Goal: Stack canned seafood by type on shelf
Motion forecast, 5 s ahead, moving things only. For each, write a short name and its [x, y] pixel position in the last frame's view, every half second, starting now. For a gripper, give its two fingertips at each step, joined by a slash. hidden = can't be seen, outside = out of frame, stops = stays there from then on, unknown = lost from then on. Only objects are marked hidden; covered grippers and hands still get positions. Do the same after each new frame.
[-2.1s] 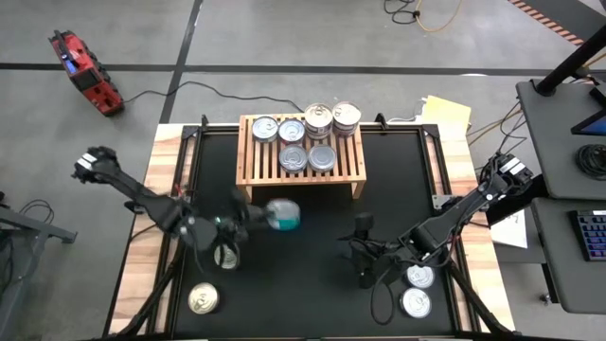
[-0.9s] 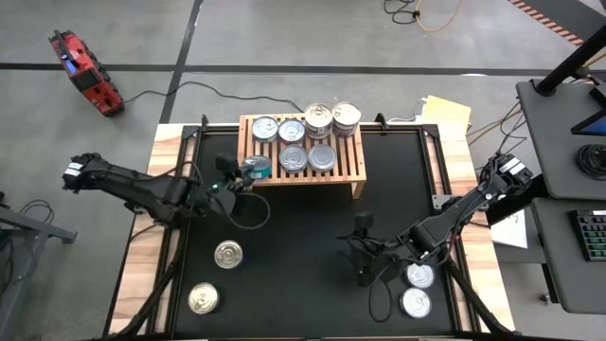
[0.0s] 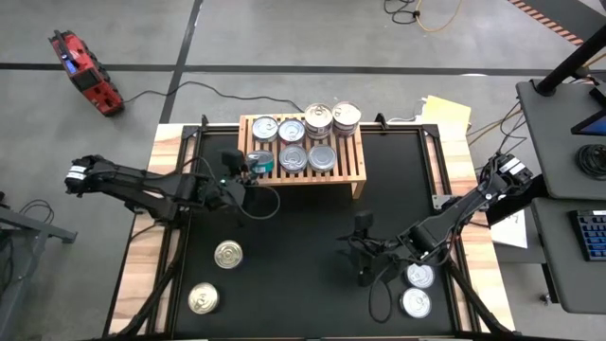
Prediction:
left gripper: [259, 160]/[259, 171] [259, 160]/[259, 172] [260, 161]/[259, 174] [259, 158]/[260, 179] [258, 154]/[262, 176] [258, 151]/[264, 172] [256, 159]/[264, 182] [263, 185]/[268, 210] [281, 228]/[273, 252] [283, 234]/[274, 257] [275, 232]/[267, 256]
right gripper: [336, 239]/[339, 254] [336, 239]/[339, 253] [336, 239]/[339, 253] [336, 239]/[339, 253] [336, 239]/[339, 253] [336, 239]/[339, 253] [338, 238]/[340, 253] [342, 242]/[344, 259] [359, 246]/[359, 268] [381, 241]/[377, 264] [394, 237]/[387, 260]

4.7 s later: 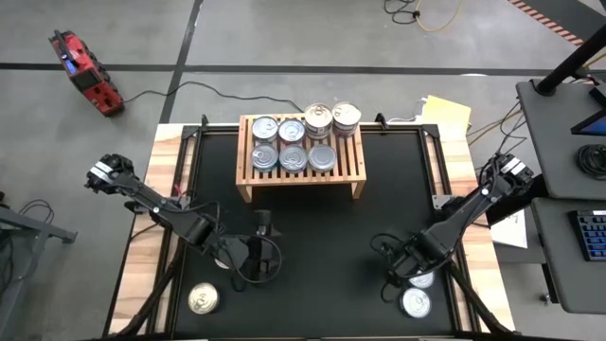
blue-label can: hidden hidden hidden hidden hidden [369, 255] [354, 262] stops
left gripper: [283, 235]/[275, 258] [267, 229]/[260, 254] [255, 223]/[248, 247] [254, 222]/[247, 246] [258, 225]/[251, 250] [266, 231]/[259, 257] [276, 235]/[272, 264] [289, 244]/[288, 269] [295, 245]/[294, 266] [297, 246]/[296, 268] [302, 249]/[301, 273]
right gripper: [390, 239]/[384, 262] [397, 236]/[390, 259] [399, 236]/[392, 258] [396, 236]/[389, 259] [391, 237]/[383, 261] [372, 243]/[365, 267] [356, 249]/[350, 273] [354, 250]/[348, 273] [357, 254]/[349, 274] [366, 260]/[360, 278] [378, 265]/[373, 282]

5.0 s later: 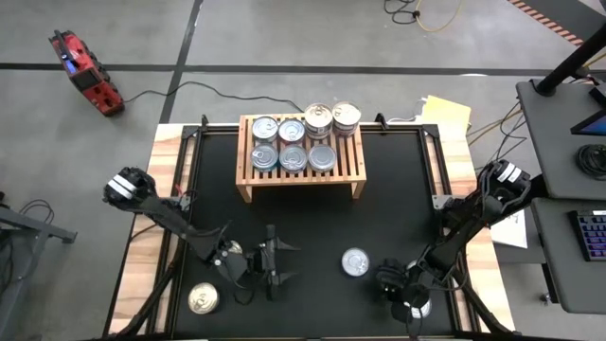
left gripper: [301, 249]/[300, 273] [315, 250]/[314, 276] [331, 256]/[329, 279] [337, 258]/[334, 281] [343, 260]/[339, 282] [343, 261]/[339, 282] [343, 262]/[339, 282] [345, 262]/[341, 278] stops
right gripper: [378, 266]/[373, 282] [383, 255]/[376, 276] [367, 241]/[365, 260] [364, 244]/[362, 263] [361, 247]/[360, 267] [362, 248]/[359, 267] [363, 249]/[359, 267] [362, 251]/[357, 265] [359, 251]/[357, 266] [357, 252]/[356, 267] [354, 249]/[357, 264]

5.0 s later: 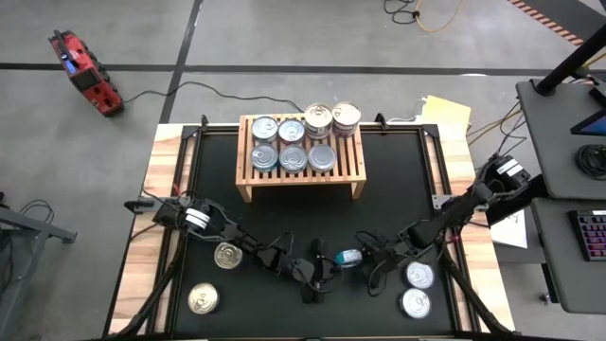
blue-label can: [348, 259] [347, 259] [342, 259] [339, 253] [337, 251] [337, 251] [346, 246] [342, 243] [334, 246] [331, 242] [330, 242]
left gripper: [341, 260]/[338, 277] [341, 260]/[338, 277] [341, 260]/[338, 276] [340, 258]/[338, 275] [340, 256]/[338, 274] [336, 258]/[334, 277] [329, 261]/[325, 282] [308, 247]/[304, 254] [313, 245]/[311, 262] [317, 236]/[318, 259] [323, 230]/[324, 253]
right gripper: [354, 249]/[357, 264] [353, 249]/[353, 267] [346, 246]/[346, 267] [343, 243]/[342, 264] [343, 243]/[336, 260] [340, 243]/[333, 259] [347, 239]/[339, 253] [344, 237]/[342, 250] [337, 239]/[336, 254] stops

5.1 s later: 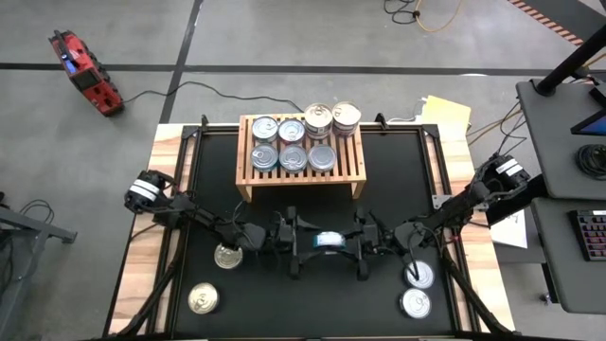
blue-label can: [329, 242] [328, 242] [323, 241] [316, 240] [313, 241] [313, 239] [317, 232] [336, 206] [354, 181] [356, 162] [354, 159]
left gripper: [324, 229]/[326, 252] [323, 236]/[324, 250] [319, 238]/[319, 248] [313, 242]/[311, 246] [312, 241]/[310, 247] [312, 240]/[310, 246] [310, 237]/[308, 244] [300, 222]/[300, 237] [290, 207]/[292, 230] [275, 196]/[280, 220] [274, 194]/[277, 218]
right gripper: [334, 236]/[333, 250] [332, 237]/[331, 250] [341, 235]/[343, 261] [344, 244]/[348, 266] [333, 249]/[333, 260] [324, 243]/[324, 253] [321, 233]/[321, 242] [340, 207]/[339, 216] [359, 180]/[358, 190] [360, 161]/[358, 172] [356, 156]/[354, 169]

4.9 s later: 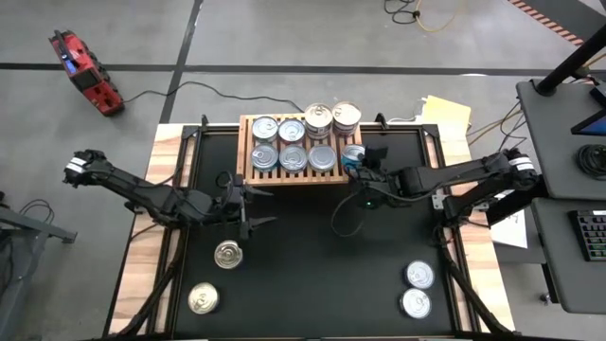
right gripper: [357, 156]/[355, 169] [353, 155]/[351, 170] [349, 157]/[349, 172] [345, 155]/[345, 176] [350, 152]/[346, 177] [355, 154]/[349, 183] [359, 151]/[353, 181] [361, 144]/[355, 172] [361, 152]/[355, 183] [361, 162]/[353, 191] [361, 159]/[352, 190]

